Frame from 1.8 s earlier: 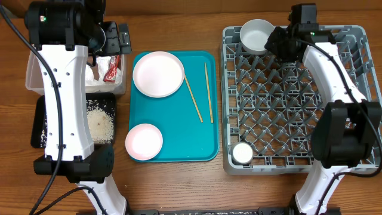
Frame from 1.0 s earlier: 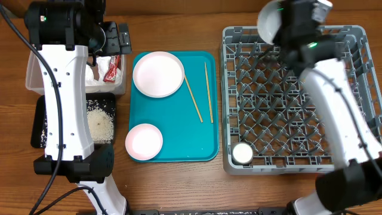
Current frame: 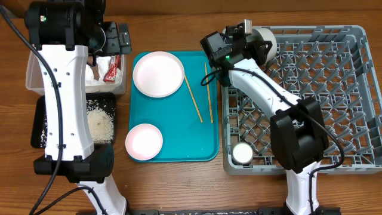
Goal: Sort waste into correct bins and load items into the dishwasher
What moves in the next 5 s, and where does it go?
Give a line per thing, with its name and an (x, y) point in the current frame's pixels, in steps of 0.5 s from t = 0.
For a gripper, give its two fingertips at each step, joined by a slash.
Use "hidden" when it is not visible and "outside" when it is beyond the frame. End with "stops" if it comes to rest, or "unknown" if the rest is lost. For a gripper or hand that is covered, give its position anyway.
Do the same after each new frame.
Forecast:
grey-white bowl: (263, 45) (249, 52) (240, 61) (238, 66) stops
small pink bowl: (144, 142) (144, 142) (144, 142) (144, 142) (144, 141) (146, 138) (150, 137) (175, 123) (220, 107) (267, 78) (274, 68)
robot's right gripper: (271, 46)/(271, 46) (261, 50)/(261, 50) (226, 68)/(241, 57) (161, 96)/(182, 84) (158, 132)/(170, 130) (161, 135)/(168, 134) (168, 137)/(168, 137) (194, 124)/(194, 124) (243, 110)/(243, 110) (282, 90)/(282, 90) (282, 76)/(282, 76)

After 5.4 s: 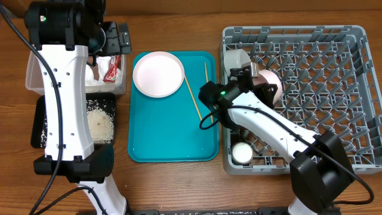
small pink bowl: (266, 87) (260, 85) (242, 97) (242, 102) stops
pink plate: (158, 74) (158, 74) (158, 74) (158, 74) (158, 74) (158, 74) (158, 74) (158, 74) (157, 82) (164, 77) (219, 33)
robot's right gripper: (277, 88)/(277, 88) (271, 89)/(271, 89) (249, 104)/(262, 98) (227, 99)/(253, 90) (183, 71)/(215, 70) (172, 70)/(201, 74) (174, 74)/(194, 79) (172, 85)/(188, 89) (181, 92)/(183, 93) (190, 83)/(190, 83) (252, 34)/(252, 34)

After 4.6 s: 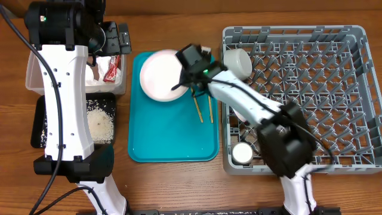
pink plate: (165, 75) (233, 23) (276, 45) (282, 51) (277, 60) (275, 64) stops
robot's right gripper: (194, 72)/(194, 72) (272, 34)/(272, 34) (306, 48)/(306, 48) (299, 53)/(299, 53) (279, 55)/(304, 52) (251, 42)/(287, 41) (192, 59)/(217, 55) (182, 87)/(199, 86) (191, 99)/(205, 98) (190, 83)/(203, 80) (192, 104)/(200, 101)

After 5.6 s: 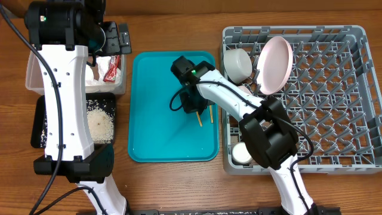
wooden chopstick: (193, 97) (208, 85) (252, 82) (271, 105) (264, 115) (262, 118) hidden hidden hidden hidden hidden
wooden chopstick: (209, 93) (209, 93) (209, 93) (209, 93) (209, 93) (209, 93) (209, 93) (209, 93) (208, 93) (202, 96) (198, 96)
robot's right gripper: (196, 108)/(197, 108) (203, 89)/(203, 89) (254, 87)/(254, 87) (275, 116)/(277, 116) (262, 98)/(273, 98) (191, 83)/(218, 75) (197, 90)/(218, 85) (195, 95)/(213, 88) (201, 96)/(211, 93) (201, 99)/(202, 99) (198, 97)/(198, 97)

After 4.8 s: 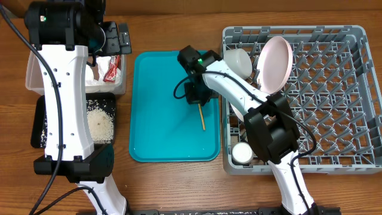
wooden chopstick: (199, 100) (205, 90) (237, 86) (257, 105) (262, 115) stops
robot's right gripper: (199, 100)/(199, 100) (199, 93)/(199, 93) (243, 76)/(243, 76) (265, 106)/(265, 106) (262, 111)/(276, 110) (256, 90)/(296, 89) (291, 114)/(334, 117) (314, 92)/(354, 109) (304, 98)/(339, 104) (283, 116)/(314, 116) (277, 121)/(308, 118)

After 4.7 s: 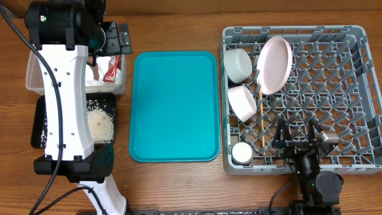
robot's left gripper: (88, 54)/(125, 48) (88, 54)/(125, 48) (88, 55)/(125, 48) (88, 55)/(125, 48) (81, 18)/(122, 14) (94, 85)/(130, 85) (101, 118)/(135, 120) (106, 126)/(138, 128) stops

